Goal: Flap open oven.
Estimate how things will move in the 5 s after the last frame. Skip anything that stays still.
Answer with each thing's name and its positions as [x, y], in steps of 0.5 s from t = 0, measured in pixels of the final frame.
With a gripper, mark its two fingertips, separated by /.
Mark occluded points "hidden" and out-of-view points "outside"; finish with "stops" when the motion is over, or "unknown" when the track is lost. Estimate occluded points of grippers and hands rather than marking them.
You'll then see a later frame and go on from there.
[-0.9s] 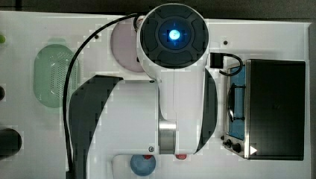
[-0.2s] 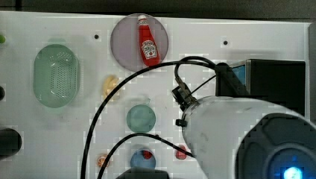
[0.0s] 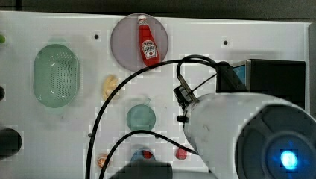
blue oven door with black handle: [237, 102] [237, 102] [237, 102] [237, 102] [237, 102] [237, 102] [236, 102] [228, 102] [214, 101] [209, 100] [209, 100]
gripper: [199, 123]/[186, 103] [197, 124]/[190, 114] [225, 125]/[218, 118] [241, 118]/[232, 114] [248, 109]/[239, 108] [244, 108]/[236, 107] [242, 106]/[234, 105] [226, 102]/[218, 102] [200, 100]/[194, 101] [193, 103]/[187, 103] [186, 98]/[180, 97]

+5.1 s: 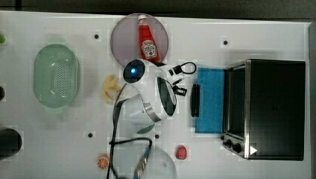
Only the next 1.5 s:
gripper: [181, 93]/[175, 91] [178, 74]/[172, 68] [189, 102]/[182, 95] [185, 109]/[178, 101]

